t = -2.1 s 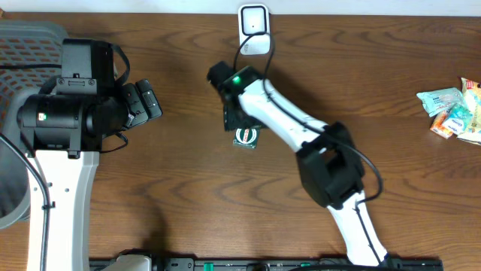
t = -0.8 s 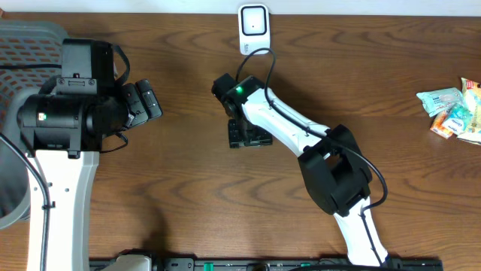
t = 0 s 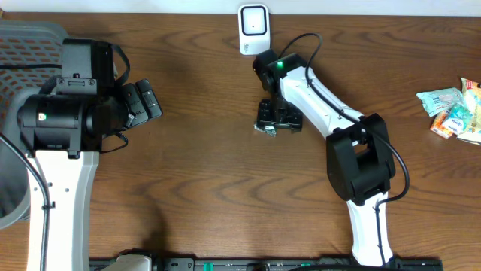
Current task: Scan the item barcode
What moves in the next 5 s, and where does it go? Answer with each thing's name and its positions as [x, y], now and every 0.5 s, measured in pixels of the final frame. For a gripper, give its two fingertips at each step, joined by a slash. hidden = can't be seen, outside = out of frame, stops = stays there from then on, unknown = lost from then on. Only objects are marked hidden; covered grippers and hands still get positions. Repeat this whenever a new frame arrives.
small dark green box with round white label: [268, 123] [268, 123] [268, 123] [268, 123] [268, 123] [268, 123] [268, 123] [267, 122] [261, 122] [242, 114] [249, 95]
robot's right gripper: [265, 128]/[289, 131] [251, 115]/[283, 108] [265, 122]/[286, 98] [265, 131]/[281, 104] [268, 137]/[282, 111] [267, 133]/[278, 112] [269, 137]/[280, 114] [271, 134]/[278, 118] [267, 133]/[274, 121] [248, 125]/[256, 113] [242, 110]/[244, 103]

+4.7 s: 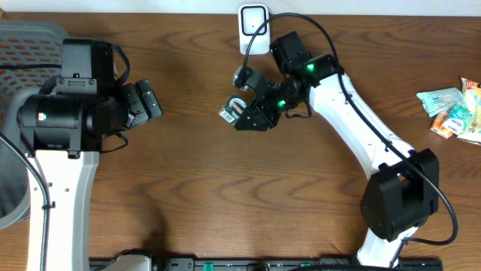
small dark green box with round white label: [234, 110] [260, 85] [276, 69] [276, 69] [276, 68] [276, 68] [275, 68] [275, 69] [269, 72] [262, 93] [260, 109]
robot's right gripper: [236, 125]/[243, 114] [257, 95]/[257, 90] [277, 80]/[275, 79] [277, 80]/[274, 79] [276, 80]/[274, 78] [276, 80]/[274, 78] [275, 80]/[274, 79] [275, 80]/[274, 79] [272, 83]/[272, 81] [259, 107]/[274, 100] [266, 136]/[284, 126]

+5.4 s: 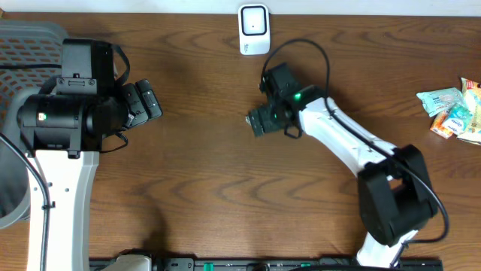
small dark green box with round white label: [259, 120] [259, 120] [259, 120] [264, 123] [268, 126] [272, 128] [273, 131] [274, 119] [271, 70] [267, 35] hidden
robot's right gripper: [252, 122]/[284, 114] [248, 104]/[273, 113] [252, 105]/[271, 121] [260, 115]/[280, 133] [267, 112]/[287, 126] [266, 120]/[280, 128] [273, 127]/[279, 131] [275, 121]/[278, 123] [264, 60]/[269, 60] [263, 22]/[269, 22] outside

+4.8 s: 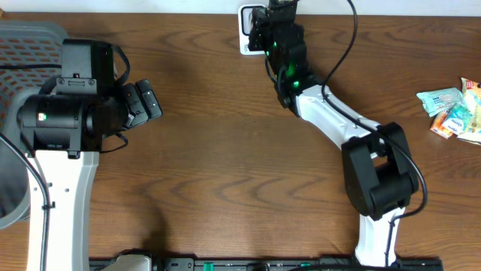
small dark green box with round white label: hidden [225, 69] [225, 69] [225, 69] [225, 69] hidden hidden hidden hidden [240, 85] hidden
robot's right gripper: [255, 9]/[263, 9] [255, 9]/[266, 9] [225, 44]/[247, 41] [201, 0]/[232, 5] [202, 43]/[222, 48] [195, 49]/[208, 49] [211, 59]/[220, 58] [229, 81]/[239, 79] [223, 73]/[252, 63] [232, 84]/[262, 72] [230, 90]/[256, 76]

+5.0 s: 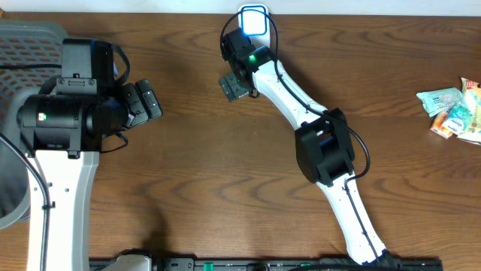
small dark green box with round white label: hidden hidden hidden [245, 17] hidden hidden hidden hidden [255, 30] [251, 50] [247, 75]
robot's right gripper: [230, 90]/[256, 76] [230, 90]/[248, 81] [231, 89]/[246, 81] [231, 51]/[248, 44] outside outside outside [243, 7]/[262, 2] outside [269, 22]/[296, 17] [232, 59]/[261, 52]

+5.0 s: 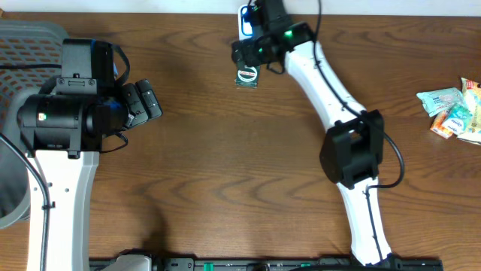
small dark green box with round white label: [247, 75] hidden hidden hidden hidden hidden [414, 97] stops
robot's right gripper: [232, 59]/[261, 52] [230, 79]/[261, 78] [246, 75]/[261, 75] [265, 52]/[282, 55] [283, 26]/[300, 31] [352, 43]/[367, 52] [431, 69]/[462, 86] [423, 84]/[457, 105] [397, 66]/[435, 83] [370, 107]/[419, 105] [363, 184]/[411, 180]

